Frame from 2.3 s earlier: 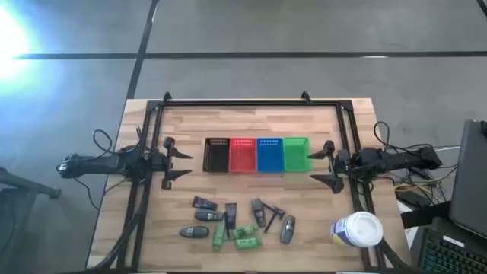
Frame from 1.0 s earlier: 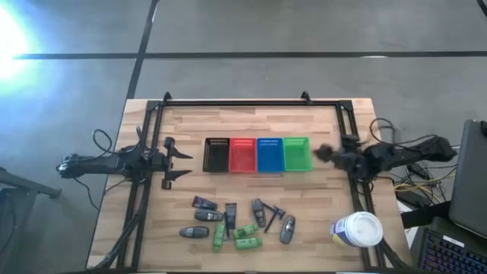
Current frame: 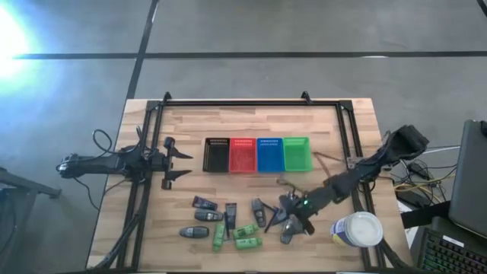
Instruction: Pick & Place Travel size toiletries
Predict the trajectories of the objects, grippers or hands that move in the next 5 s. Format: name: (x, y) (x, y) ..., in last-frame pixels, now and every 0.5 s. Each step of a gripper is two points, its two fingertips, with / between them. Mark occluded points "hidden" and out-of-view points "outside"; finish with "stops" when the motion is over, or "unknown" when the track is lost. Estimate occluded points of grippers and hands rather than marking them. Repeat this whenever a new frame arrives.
grey roll-on deodorant: (288, 229) (288, 229) (288, 229) (288, 229) (288, 229) (288, 229) (288, 229) hidden hidden hidden (293, 196)
robot's right gripper: (272, 228)/(283, 237) (282, 237)/(298, 242) (277, 200)/(285, 186) (296, 174)/(302, 156) (301, 179)/(303, 160) (316, 200)/(306, 184) (315, 222)/(298, 215) (300, 241)/(284, 232) (294, 239)/(280, 231) (292, 234)/(284, 228) (283, 210)/(283, 200)

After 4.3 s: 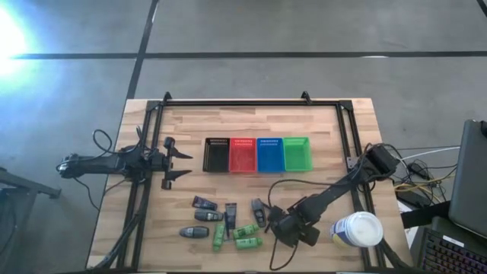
grey roll-on deodorant: hidden hidden (298, 175) (298, 159) (294, 155) (293, 155) (292, 155) (292, 155) (292, 155) (292, 155) hidden
grey roll-on deodorant: (259, 212) (259, 212) (259, 212) (259, 212) (259, 212) (259, 212) (259, 212) (260, 215) (264, 218) (269, 218) (281, 181)
robot's right gripper: (293, 237)/(282, 230) (292, 229)/(286, 220) (286, 171)/(294, 168) (291, 154)/(299, 155) (285, 153)/(299, 156) (264, 180)/(280, 180) (248, 202)/(262, 200) (252, 210)/(264, 207) (256, 214)/(270, 209) (263, 215)/(270, 211) (273, 174)/(282, 171)

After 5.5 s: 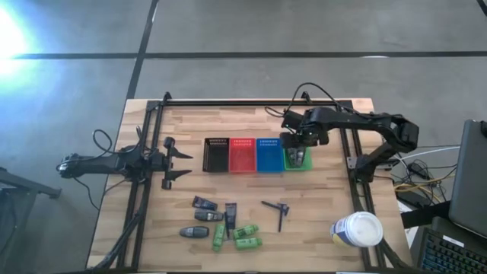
dark blue disposable razor: (275, 206) (275, 206) (275, 206) (275, 206) (277, 206) (275, 171) (273, 154) (269, 157) (265, 161) stops
robot's left gripper: (194, 159)/(193, 171) (194, 159)/(193, 171) (194, 159)/(193, 171) (194, 159)/(193, 171) (194, 159)/(193, 171) (194, 159)/(193, 171) (193, 157)/(193, 169) (193, 154)/(191, 159) (196, 171)/(195, 182) (207, 186)/(204, 197) (213, 198)/(210, 209)
robot's right gripper: (294, 147)/(302, 146) (285, 162)/(300, 155) (273, 215)/(278, 201) (272, 210)/(274, 201) (276, 208)/(277, 207) (270, 165)/(271, 165) (265, 157)/(269, 157) (264, 159)/(273, 156) (267, 162)/(278, 156) (268, 163)/(278, 154) (270, 161)/(277, 152)

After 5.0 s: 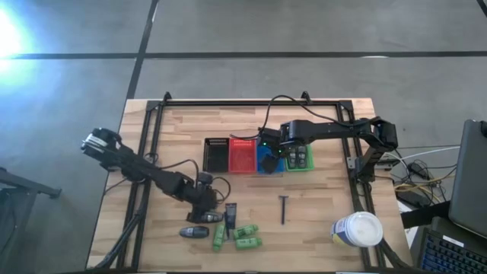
dark grey toiletry tube: (231, 215) (231, 215) (231, 215) (231, 215) (231, 215) (231, 215) (232, 211) (225, 185) (215, 154) stops
robot's left gripper: (213, 198)/(210, 209) (216, 190)/(216, 192) (216, 147)/(219, 148) (225, 187)/(219, 197) (239, 209)/(230, 217) (239, 217)/(229, 223) (237, 215)/(233, 218) (235, 169)/(236, 171) (217, 144)/(220, 145) (217, 141)/(224, 143) (226, 148)/(232, 154)
robot's right gripper: (270, 161)/(277, 152) (273, 154)/(280, 147) (275, 147)/(284, 140) (280, 158)/(290, 149) (281, 162)/(290, 154) (284, 163)/(292, 156) (284, 163)/(293, 155) (287, 156)/(297, 148) stops

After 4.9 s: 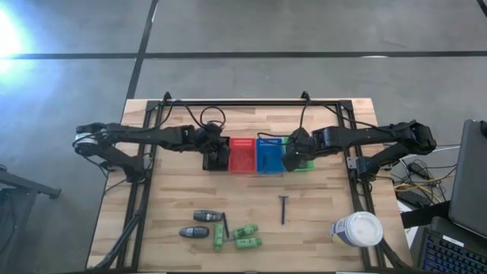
dark blue disposable razor: (265, 161) (265, 161) hidden hidden hidden hidden (263, 150) (263, 155) stops
robot's left gripper: (222, 143)/(229, 148) (233, 157)/(236, 165) (224, 160)/(226, 168) (222, 155)/(224, 165) stops
robot's right gripper: (290, 157)/(300, 150) (272, 163)/(281, 159) (266, 165)/(273, 163) (263, 167)/(269, 167) (262, 170)/(266, 170) (262, 162)/(262, 162) (265, 148)/(265, 148) (262, 154)/(268, 153) (276, 188)/(287, 186) (276, 210)/(285, 210) (281, 209)/(281, 209)

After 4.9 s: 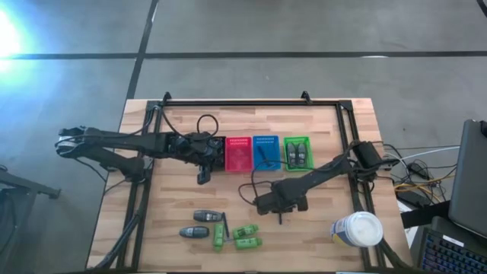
dark blue disposable razor: (280, 209) (275, 181) (266, 145) hidden hidden (269, 156) stops
grey roll-on deodorant: (207, 216) (207, 216) (207, 216) (207, 216) (207, 216) (207, 216) (207, 216) (207, 216) (208, 216) (211, 214) (219, 207)
robot's left gripper: (222, 157)/(222, 167) (222, 157)/(222, 167) (222, 156)/(222, 166) (222, 156)/(222, 166) (207, 173)/(206, 183) (206, 191)/(202, 204) (208, 205)/(204, 222) (207, 205)/(205, 221) (207, 205)/(205, 220) (209, 209)/(208, 219) (215, 203)/(214, 214)
robot's right gripper: (280, 210)/(282, 210) (276, 172)/(276, 172) (268, 151)/(268, 151) (265, 154)/(271, 153) (262, 178)/(272, 175) (268, 204)/(284, 200) (281, 218)/(297, 209) (294, 225)/(309, 214) (293, 223)/(309, 213) (289, 227)/(304, 217) (278, 222)/(294, 215)

